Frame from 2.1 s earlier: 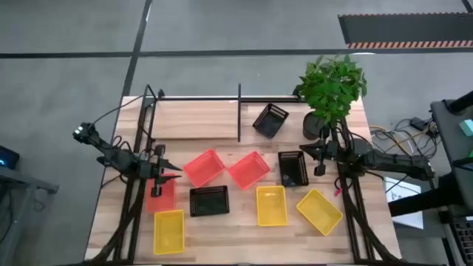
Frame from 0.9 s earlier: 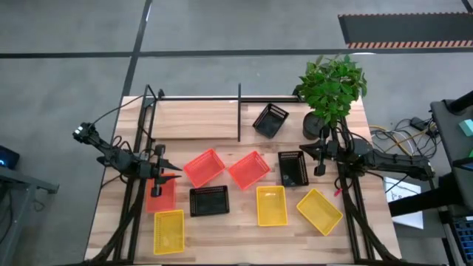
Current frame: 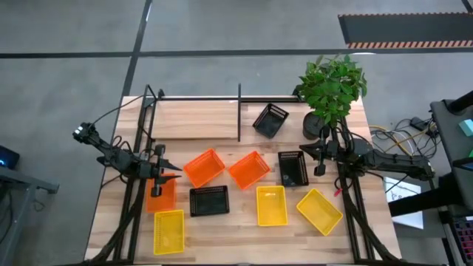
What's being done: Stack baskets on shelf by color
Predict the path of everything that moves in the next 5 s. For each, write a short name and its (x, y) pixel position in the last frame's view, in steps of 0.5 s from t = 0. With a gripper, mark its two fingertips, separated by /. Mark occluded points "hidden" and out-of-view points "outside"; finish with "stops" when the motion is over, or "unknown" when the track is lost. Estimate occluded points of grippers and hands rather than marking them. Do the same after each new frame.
robot's left gripper: (181, 172)/(181, 177) (181, 172)/(181, 177) (178, 168)/(177, 173) (158, 150)/(158, 155) (158, 150)/(158, 155) (145, 139)/(145, 144) (146, 139)/(145, 144) (144, 137)/(143, 142) stops
robot's right gripper: (296, 149)/(296, 149) (297, 148)/(297, 148) (301, 143)/(301, 143) (298, 141)/(298, 141) (294, 138)/(294, 138) (280, 146)/(280, 146) (253, 155)/(253, 155) (235, 155)/(235, 155) (226, 160)/(226, 160) (221, 174)/(219, 169) (217, 176)/(212, 170)

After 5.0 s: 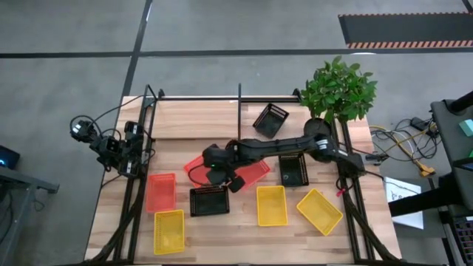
red plastic basket: (204, 168) (204, 168) (203, 168) (198, 160) (190, 133) (196, 124) (198, 120) (196, 118) (194, 114) stops
robot's left gripper: (143, 137)/(142, 141) (142, 136)/(142, 141) (142, 136)/(142, 141) (142, 136)/(142, 141) (142, 136)/(142, 141) (141, 136)/(141, 140) (140, 135)/(140, 139) (140, 134)/(140, 139) (139, 133)/(139, 138) (139, 133)/(139, 138) (159, 134)/(160, 139)
robot's right gripper: (217, 176)/(212, 170) (216, 177)/(213, 172) (213, 177)/(212, 174) (209, 170)/(209, 170) (202, 137)/(202, 137) (206, 128)/(205, 126) (211, 119)/(209, 117) (217, 124)/(217, 124) (212, 115)/(212, 115) (204, 112)/(204, 112) (221, 141)/(221, 141)

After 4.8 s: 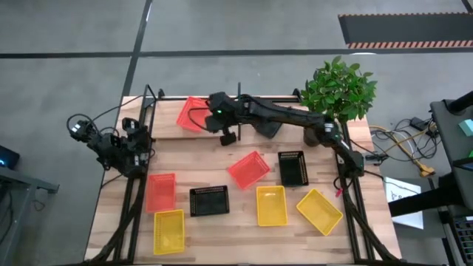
robot's left gripper: (149, 128)/(150, 133) (181, 141)/(183, 146) (200, 155)/(201, 159) (204, 144)/(204, 148) (192, 125)/(191, 133) (193, 122)/(191, 130) (193, 126)/(193, 128) (196, 126)/(196, 126) (197, 128)/(197, 128) stops
robot's right gripper: (212, 122)/(212, 122) (237, 158)/(237, 158) (273, 176)/(273, 176) (288, 172)/(288, 172) stops

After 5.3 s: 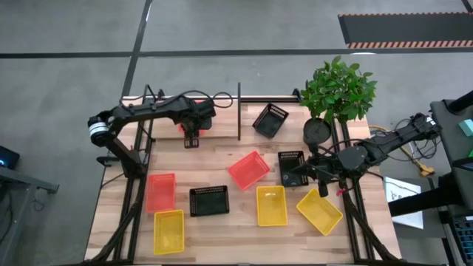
yellow plastic basket: (169, 232) (169, 232) (169, 232) (169, 232) (169, 232) (169, 232) (169, 232) (169, 231) (172, 232) (187, 212) (185, 150)
robot's left gripper: (196, 129)/(196, 133) (213, 136)/(213, 140) (224, 157)/(223, 162) (221, 191)/(221, 195) (199, 222)/(199, 224) (174, 257)/(174, 258) (168, 252)/(168, 263) (168, 252)/(168, 261) (169, 260)/(169, 260) (183, 235)/(183, 235) (192, 163)/(192, 163)

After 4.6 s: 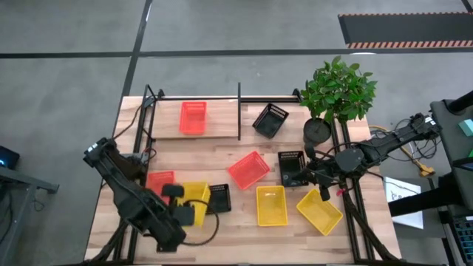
yellow plastic basket: (191, 204) (183, 136) (172, 108) (166, 109) (166, 111) (166, 113) (166, 116) stops
robot's left gripper: (183, 222)/(183, 222) (187, 149)/(187, 149) (164, 121)/(164, 121) (164, 123)/(164, 123) (165, 124)/(165, 124) (165, 126)/(165, 126) (165, 127)/(165, 128) (164, 127)/(163, 130) (172, 122)/(172, 123) (175, 122)/(175, 122) (176, 126)/(176, 126)

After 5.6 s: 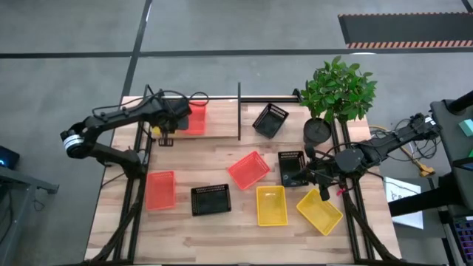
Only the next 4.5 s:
robot's left gripper: (173, 126)/(173, 126) (196, 129)/(196, 129) (222, 166)/(222, 166) (211, 159)/(211, 159) (206, 158)/(206, 158) (206, 159)/(206, 159) (206, 158)/(206, 158) (206, 157)/(206, 157) (203, 148)/(203, 148) (200, 147)/(200, 147)
robot's right gripper: (291, 179)/(291, 179) (291, 179)/(291, 179) (274, 187)/(274, 187) (262, 190)/(262, 190) (251, 182)/(251, 182) (248, 180)/(248, 178) (250, 179)/(252, 170) (242, 184)/(243, 175) (233, 184)/(237, 177) (233, 186)/(237, 180)

